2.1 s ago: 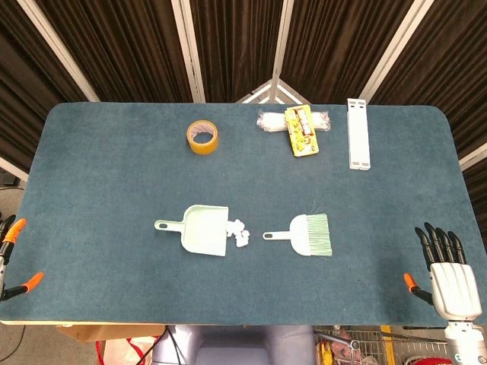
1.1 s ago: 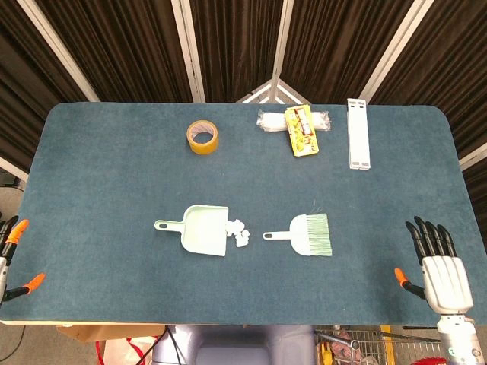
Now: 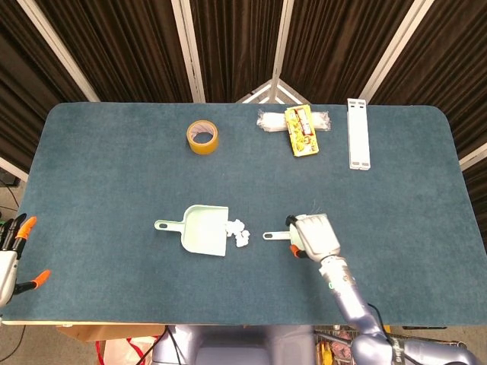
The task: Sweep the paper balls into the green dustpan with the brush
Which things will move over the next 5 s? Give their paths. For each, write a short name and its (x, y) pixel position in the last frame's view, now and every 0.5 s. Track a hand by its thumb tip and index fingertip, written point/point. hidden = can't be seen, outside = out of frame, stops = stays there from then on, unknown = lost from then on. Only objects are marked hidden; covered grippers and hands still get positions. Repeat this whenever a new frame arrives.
green dustpan: (198, 230) (198, 230) (198, 230) (198, 230) (198, 230) (198, 230) (198, 230) (198, 230) (198, 230) (202, 230) (212, 231)
green hand brush: (304, 235) (304, 235) (304, 235) (304, 235) (301, 232) (295, 225) (296, 224) (297, 224) (298, 225) (298, 227) (287, 231)
left robot hand: (49, 271)/(35, 217) (48, 271)/(34, 217) (48, 270)/(34, 217) (48, 271)/(34, 217) (63, 262)/(55, 208) (87, 246)/(89, 192) (123, 227)/(129, 190) (152, 231)/(159, 203) (160, 239)/(167, 212) (170, 236)/(176, 215) (180, 236)/(186, 214)
right robot hand: (292, 247)/(288, 221) (282, 249)/(279, 226) (277, 245)/(275, 227) (276, 243)/(275, 229) (276, 237)/(275, 224) (276, 227)/(275, 213) (278, 223)/(277, 210) (280, 221)/(279, 209) (282, 221)/(282, 209) (282, 224)/(282, 211) (269, 232)/(269, 218)

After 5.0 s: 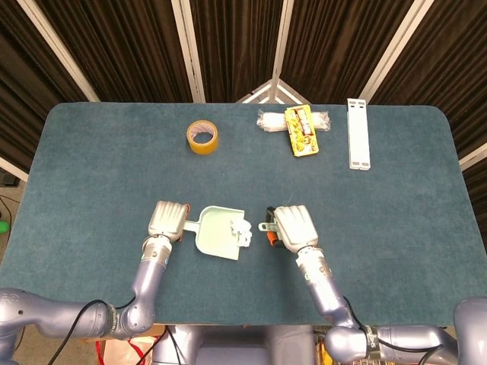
green dustpan: (212, 231) (217, 233) (219, 234) (220, 235) (220, 236) (223, 240) stops
green hand brush: (287, 231) (256, 236) (233, 240) (230, 237) (244, 224) (263, 223) (301, 204) (348, 196) (330, 210) (326, 216) (326, 216)
white paper ball: (240, 226) (236, 227) (227, 229) hidden (218, 233) stops
white paper ball: (244, 239) (246, 240) hidden hidden (219, 249) stops
left robot hand: (180, 236)/(186, 214) (184, 238)/(191, 217) (186, 239)/(193, 217) (188, 240)/(194, 218) (189, 243)/(196, 218) (186, 248)/(196, 208) (166, 228)/(171, 186) (124, 233)/(121, 180) (97, 245)/(89, 189) (88, 253)/(78, 198) (53, 266)/(42, 211)
right robot hand: (269, 232)/(269, 218) (242, 239)/(240, 225) (216, 243)/(214, 229) (211, 237)/(210, 223) (228, 222)/(228, 208) (252, 221)/(252, 207) (289, 205)/(289, 191) (336, 198)/(338, 184) (327, 217)/(325, 185) (313, 233)/(307, 193) (363, 257)/(364, 214)

